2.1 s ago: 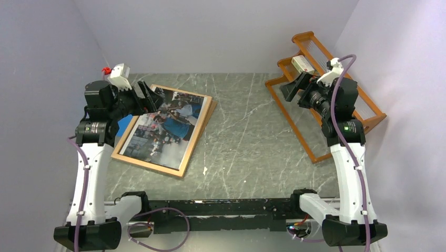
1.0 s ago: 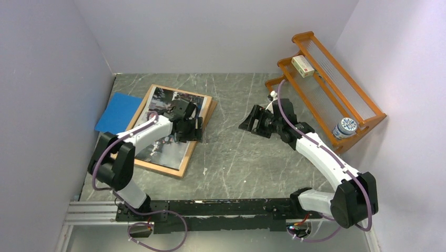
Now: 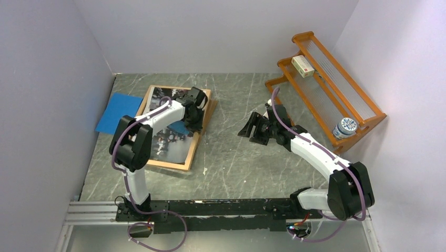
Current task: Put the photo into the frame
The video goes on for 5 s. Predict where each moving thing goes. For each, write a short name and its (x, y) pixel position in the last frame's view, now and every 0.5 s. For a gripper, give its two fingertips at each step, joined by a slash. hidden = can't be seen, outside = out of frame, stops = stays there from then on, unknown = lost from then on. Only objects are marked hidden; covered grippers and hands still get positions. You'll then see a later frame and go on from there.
wooden picture frame: (168, 126) (158, 116) (157, 108) (168, 103) (192, 100) (222, 106) (228, 108) (235, 113) (241, 119) (242, 124) (244, 132)
robot's left gripper: (196, 133)/(200, 133) (193, 120)/(197, 121) (182, 105)/(186, 105) (191, 100)/(195, 99) (210, 96)/(212, 95) (227, 101)/(228, 100) (225, 107)/(228, 102) (212, 112)/(222, 109) (182, 115)/(199, 112) (174, 120)/(193, 117) (179, 132)/(197, 128)
robot's right gripper: (239, 134)/(250, 139) (234, 132)/(244, 137) (227, 132)/(238, 137) (216, 121)/(225, 128) (219, 98)/(224, 105) (225, 85)/(229, 91) (226, 91)/(228, 94) (223, 87)/(226, 90) (211, 101)/(214, 102) (202, 111)/(206, 113) (209, 125)/(214, 126)

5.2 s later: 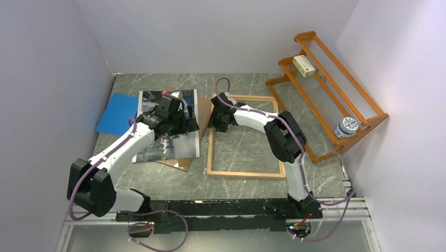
robot's left gripper: (180, 132)/(198, 128) (177, 127)/(194, 121) (152, 111)/(168, 103) (139, 119)/(154, 111) (136, 119)/(151, 112) (142, 122)/(157, 113) (153, 114)/(165, 106) (173, 109)/(180, 105) (176, 109)/(183, 105) (176, 111)/(182, 107) (172, 119)/(178, 116)
robot's right gripper: (209, 127)/(216, 129) (209, 121)/(219, 126) (199, 122)/(208, 127) (194, 125)/(206, 131) (191, 120)/(203, 125) (191, 114)/(203, 117) (199, 105)/(209, 107) (207, 93)/(215, 94) (204, 91)/(213, 91) (196, 95)/(205, 95) (196, 112)/(203, 114)

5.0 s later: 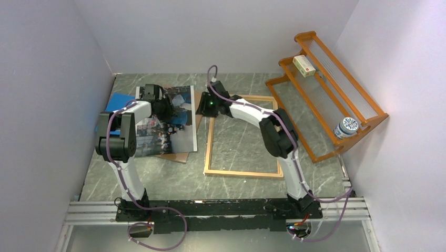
printed photo: (164, 121) (164, 121) (164, 121) (164, 121) (164, 121) (164, 121) (164, 122) (170, 126) (182, 131) (187, 132) (190, 132)
clear plastic sheet: (167, 123) (167, 123) (167, 123) (167, 123) (167, 123) (168, 123) (168, 123) (174, 126) (186, 130) (189, 131) (191, 132)
robot's left gripper: (172, 120)/(178, 116) (170, 127)/(177, 123) (169, 128)/(175, 124) (169, 128)/(173, 126) (169, 128)/(172, 126) (168, 130)/(173, 126) (163, 134)/(172, 128) (162, 135)/(175, 127) (165, 135)/(178, 128) stops
robot's right gripper: (196, 114)/(203, 116) (188, 152)/(195, 154) (187, 156)/(192, 159) (184, 157)/(187, 159) (186, 158)/(186, 158) (189, 157)/(189, 157) (189, 153)/(190, 153) (195, 152)/(195, 152) (221, 154)/(221, 154) (228, 142)/(238, 145) (221, 130)/(222, 130)

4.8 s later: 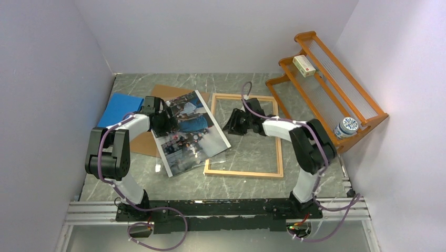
printed photo: (190, 132) (190, 132) (190, 132) (190, 132) (187, 130) (183, 130) (178, 133) (168, 139) (164, 143) stops
clear plastic sheet: (191, 132) (191, 132) (191, 131) (192, 131) (190, 129) (187, 127) (188, 125) (192, 126) (216, 127) (234, 128) (242, 131)
robot's left gripper: (167, 134)/(180, 128) (167, 134)/(180, 128) (169, 133)/(180, 127) (169, 132)/(180, 127) (168, 132)/(181, 126) (157, 135)/(172, 127) (159, 135)/(173, 126) (160, 136)/(175, 127) (169, 133)/(182, 125) (187, 132)/(199, 125) (200, 128)/(211, 123)
robot's right gripper: (223, 130)/(228, 132) (219, 128)/(221, 129) (217, 121)/(220, 123) (215, 117)/(216, 118) (214, 115)/(214, 115) (201, 111)/(201, 111) (209, 102)/(209, 102) (210, 114)/(210, 114) (242, 108)/(242, 108) (259, 116)/(259, 116) (268, 117)/(268, 117)

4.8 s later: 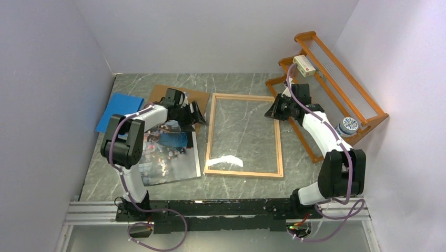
clear plastic sheet: (240, 129) (243, 132) (243, 133) (243, 133) (243, 132) (243, 133) (242, 131) (239, 127) (234, 119) (229, 114) (235, 126)
robot's left gripper: (195, 130)/(206, 124) (203, 127)/(212, 124) (206, 125)/(214, 123) (206, 125)/(214, 124) (207, 125)/(214, 124) (207, 125)/(213, 124) (208, 123)/(211, 123) (193, 124)/(203, 120) (180, 113)/(194, 106) (171, 114)/(186, 106) (181, 120)/(194, 112)
robot's right gripper: (266, 115)/(266, 115) (269, 119)/(269, 119) (270, 121)/(270, 121) (270, 120)/(270, 120) (268, 115)/(268, 115) (267, 117)/(267, 117) (265, 115)/(265, 115) (261, 107)/(261, 107) (255, 91)/(255, 91) (244, 85)/(244, 85) (253, 105)/(254, 105)

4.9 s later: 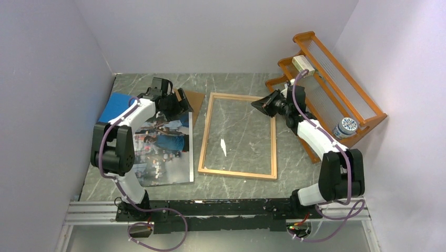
clear plastic sheet: (235, 125) (238, 130) (238, 131) (236, 121) (233, 121) (235, 130) (232, 124) (225, 117) (224, 122) (231, 128) (235, 133)
robot's left gripper: (179, 118)/(193, 111) (185, 122)/(197, 115) (185, 124)/(198, 116) (183, 124)/(196, 116) (171, 117)/(186, 108) (181, 123)/(194, 115) (183, 128)/(196, 120) (171, 122)/(186, 113) (170, 123)/(185, 115) (185, 127)/(197, 120) (193, 125)/(205, 121)
robot's right gripper: (252, 103)/(252, 103) (251, 105)/(258, 114) (252, 120)/(254, 122) (253, 105)/(253, 105) (241, 92)/(241, 92) (248, 112)/(248, 112) (250, 103)/(250, 103) (237, 94)/(237, 95) (233, 105)/(233, 105) (245, 114)/(245, 114) (251, 124)/(252, 124)

